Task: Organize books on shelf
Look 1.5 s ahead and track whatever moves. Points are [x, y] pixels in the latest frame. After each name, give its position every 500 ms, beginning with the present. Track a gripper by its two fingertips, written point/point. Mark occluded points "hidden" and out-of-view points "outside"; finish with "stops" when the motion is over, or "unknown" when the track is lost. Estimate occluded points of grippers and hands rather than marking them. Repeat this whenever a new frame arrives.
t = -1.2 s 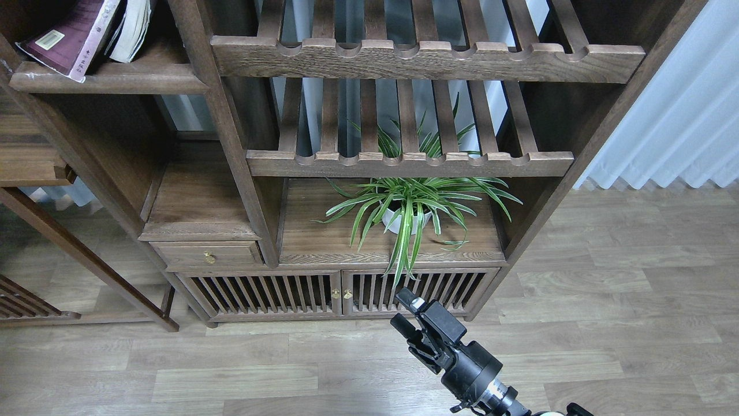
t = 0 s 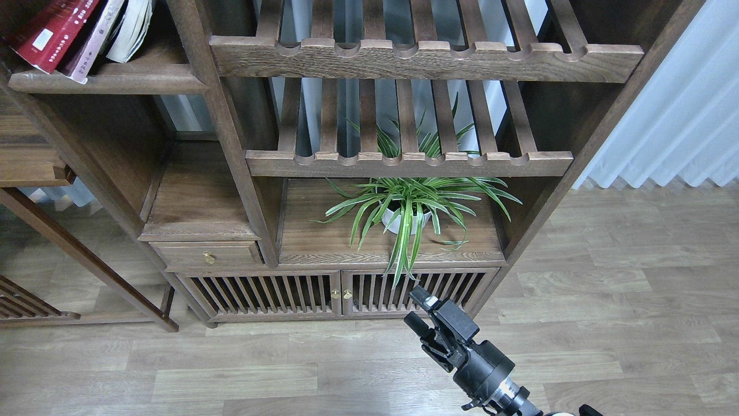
robot's left gripper: outside outside [72, 49]/[98, 104] unknown
robot's right gripper: [426, 284]/[388, 318] [432, 273]/[393, 305] [420, 260]/[380, 292] unknown

